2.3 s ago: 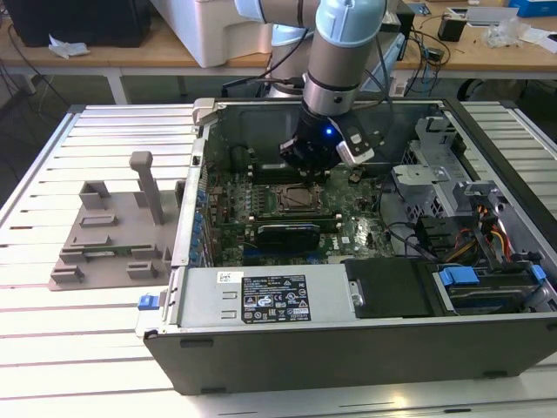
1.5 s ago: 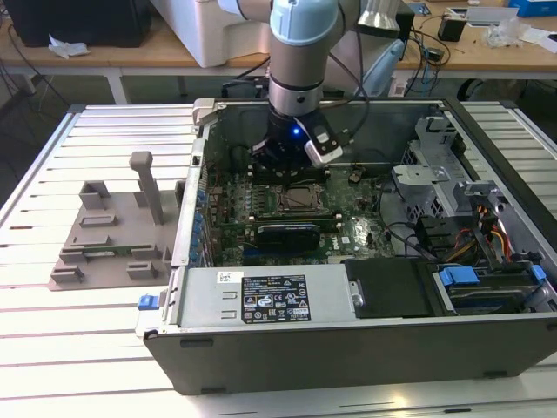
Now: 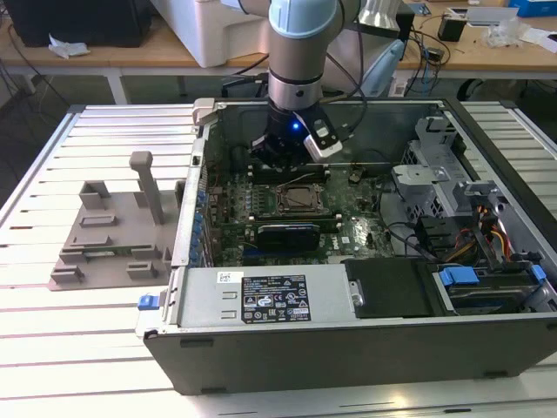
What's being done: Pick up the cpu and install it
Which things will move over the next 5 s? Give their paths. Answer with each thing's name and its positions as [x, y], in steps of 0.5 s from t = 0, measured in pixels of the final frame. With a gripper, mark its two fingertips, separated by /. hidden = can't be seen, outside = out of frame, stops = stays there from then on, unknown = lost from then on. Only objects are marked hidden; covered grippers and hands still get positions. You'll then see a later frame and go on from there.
black robot gripper: [284, 179]/[287, 179] [288, 179]/[292, 179] [297, 182]/[300, 182] [301, 183]/[305, 183] [305, 185]/[308, 185] [306, 187]/[310, 187] [308, 188]/[312, 188] [310, 190]/[313, 190] [310, 191]/[313, 191] [308, 190]/[311, 190] [303, 188]/[306, 188]

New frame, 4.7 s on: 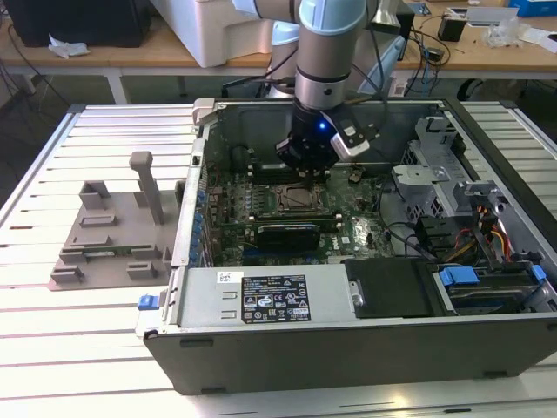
black robot gripper: [307, 190]/[311, 190] [299, 187]/[303, 187] [292, 184]/[295, 184] [287, 183]/[290, 183] [282, 181]/[286, 181] [278, 180]/[281, 180] [279, 179]/[282, 179] [280, 178]/[284, 178] [282, 178]/[285, 178] stops

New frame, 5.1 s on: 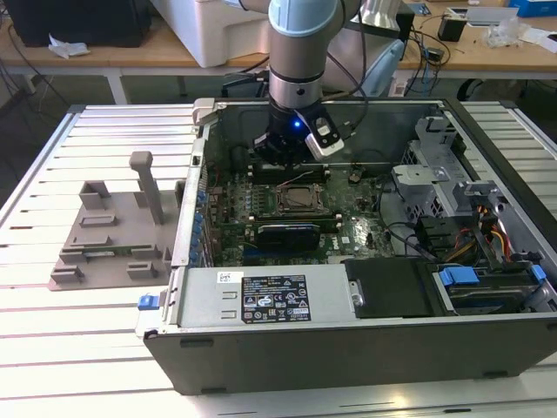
black robot gripper: [286, 177]/[290, 177] [291, 177]/[295, 177] [292, 177]/[296, 177] [288, 177]/[292, 177] [284, 178]/[287, 178] [279, 178]/[283, 178] [280, 179]/[283, 179] [284, 179]/[287, 179] [288, 180]/[291, 180] [292, 180]/[295, 180] [298, 182]/[301, 182]

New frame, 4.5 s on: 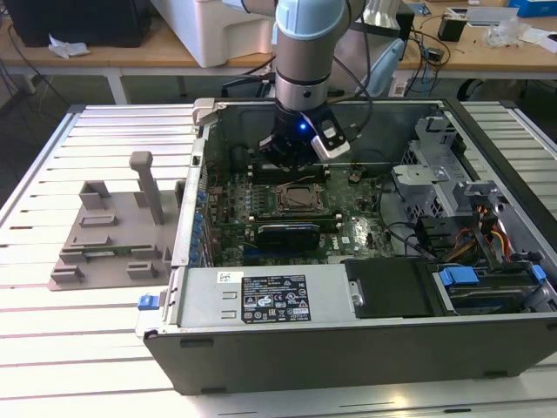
black robot gripper: [292, 180]/[295, 180] [298, 182]/[301, 182] [304, 184]/[307, 184] [307, 186]/[311, 186] [308, 188]/[312, 188] stops

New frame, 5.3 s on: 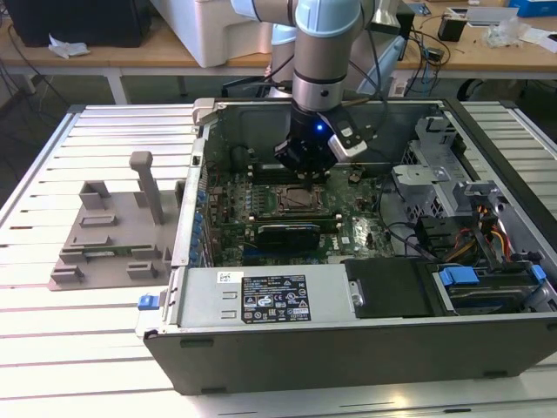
black robot gripper: [306, 192]/[310, 192] [306, 190]/[309, 190] [305, 188]/[309, 188] [305, 185]/[309, 185] [307, 182]/[310, 182] [308, 179]/[311, 179] [309, 177]/[312, 177] [310, 174]/[313, 174] [310, 172]/[314, 172] stops

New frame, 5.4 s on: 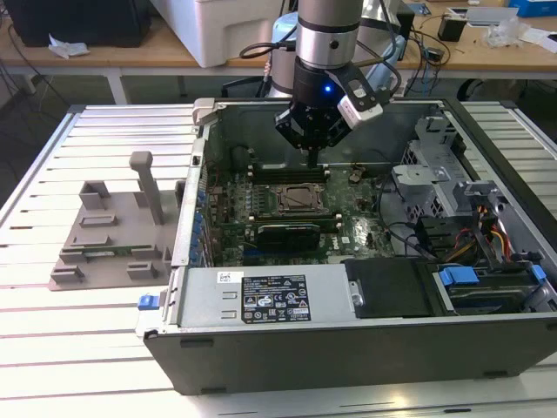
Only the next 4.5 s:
black robot gripper: [311, 167]/[314, 167] [312, 175]/[316, 175] [314, 183]/[318, 183] [307, 191]/[310, 191] [299, 199]/[302, 199] [290, 205]/[294, 205] [282, 210]/[286, 210] [280, 215]/[283, 215] [277, 218]/[281, 218] [276, 219]/[279, 219]

